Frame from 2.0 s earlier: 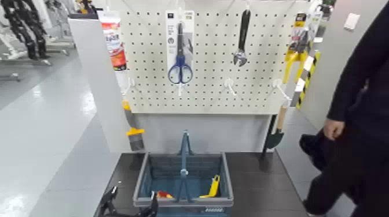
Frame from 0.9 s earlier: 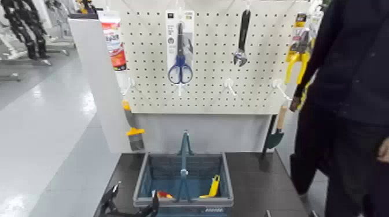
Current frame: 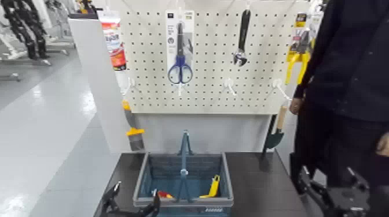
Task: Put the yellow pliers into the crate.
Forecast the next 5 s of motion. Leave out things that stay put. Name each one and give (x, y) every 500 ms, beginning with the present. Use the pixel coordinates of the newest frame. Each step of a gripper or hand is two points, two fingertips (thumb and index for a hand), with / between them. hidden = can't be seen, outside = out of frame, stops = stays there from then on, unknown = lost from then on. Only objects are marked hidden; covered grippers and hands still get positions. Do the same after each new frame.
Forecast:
yellow pliers on card packaging: (301, 47) (301, 47) (301, 47) (301, 47) (301, 47) (301, 47) (301, 47) (301, 47) (302, 46) (304, 45) (306, 41)
hand on the right: (377, 150)/(381, 155) outside outside (368, 149)/(373, 154) (368, 148)/(372, 153) (367, 148)/(371, 154) (367, 148)/(371, 154) stops
robot's left gripper: (119, 189)/(156, 193) (121, 187)/(158, 192) (124, 185)/(160, 190) (125, 184)/(161, 189) (127, 183)/(163, 189) (128, 181)/(164, 188) (129, 180)/(165, 186) (131, 178)/(166, 185) stops
robot's right gripper: (303, 171)/(347, 171) (315, 143)/(358, 140) (322, 115)/(362, 109) (325, 91)/(363, 83) (324, 75)/(358, 65) (320, 60)/(350, 51) (309, 51)/(333, 42) (299, 52)/(318, 43) (294, 47)/(305, 41) (295, 40)/(297, 39) (296, 37)/(297, 36)

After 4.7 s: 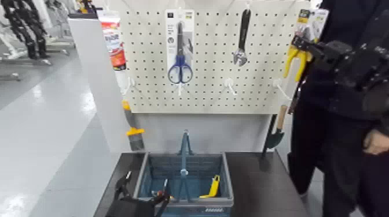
yellow pliers on card packaging: (305, 44) (307, 39) (305, 36) (291, 42) (266, 58) (245, 78) (227, 104) (217, 128) (212, 146) (211, 155) (210, 164)
hand on the left: (293, 110)/(290, 113) (293, 110)/(290, 113) (293, 110)/(290, 113) (294, 110)/(291, 113) (294, 110)/(291, 113) (294, 110)/(291, 113) (295, 110)/(292, 113) (295, 110)/(292, 113) (296, 110)/(292, 114) (296, 111)/(293, 115) (299, 114)/(296, 118)
hand on the right: (364, 146)/(369, 153) (365, 146)/(369, 153) (365, 146)/(370, 153) (365, 146)/(370, 153) outside (367, 145)/(371, 152) (367, 145)/(371, 152) (368, 146)/(372, 152) (370, 147)/(374, 153) (373, 147)/(376, 154) outside
robot's right gripper: (295, 40)/(297, 39) (296, 34)/(298, 33) (298, 32)/(299, 31) (281, 36)/(283, 35) (257, 54)/(259, 53) (235, 74)/(236, 73) (219, 99)/(220, 98) (210, 125)/(211, 125) (204, 142)/(205, 141) (203, 152)/(204, 151) (203, 156)/(205, 155)

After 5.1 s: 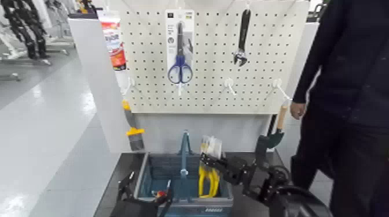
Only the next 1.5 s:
yellow pliers on card packaging: (210, 166) (184, 180) (174, 188) (174, 189)
yellow-handled roller: (208, 190) (202, 189) (200, 187) (200, 186)
hand on the left: (301, 115)/(298, 119) (323, 128)/(318, 131) (334, 133)/(328, 137) (326, 127)/(321, 131)
robot's right gripper: (203, 157)/(206, 155) (202, 160)/(213, 152) (213, 157)/(234, 146) (238, 171)/(270, 166)

